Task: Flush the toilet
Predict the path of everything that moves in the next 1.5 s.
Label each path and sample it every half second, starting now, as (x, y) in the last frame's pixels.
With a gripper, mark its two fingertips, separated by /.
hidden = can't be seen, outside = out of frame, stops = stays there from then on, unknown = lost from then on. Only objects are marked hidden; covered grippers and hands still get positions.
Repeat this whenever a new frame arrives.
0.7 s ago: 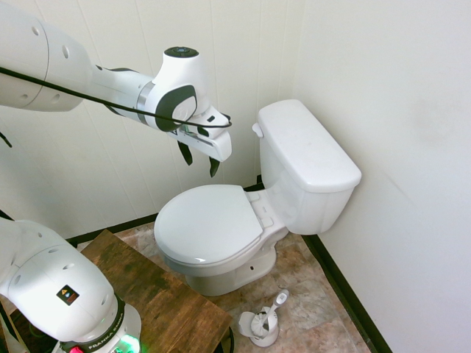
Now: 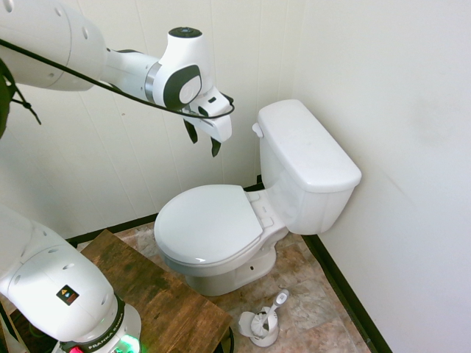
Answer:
white robot gripper with black fingers: (195, 143)/(214, 157) (216, 121)/(230, 135) (233, 115)/(245, 129) (247, 117)/(254, 124)

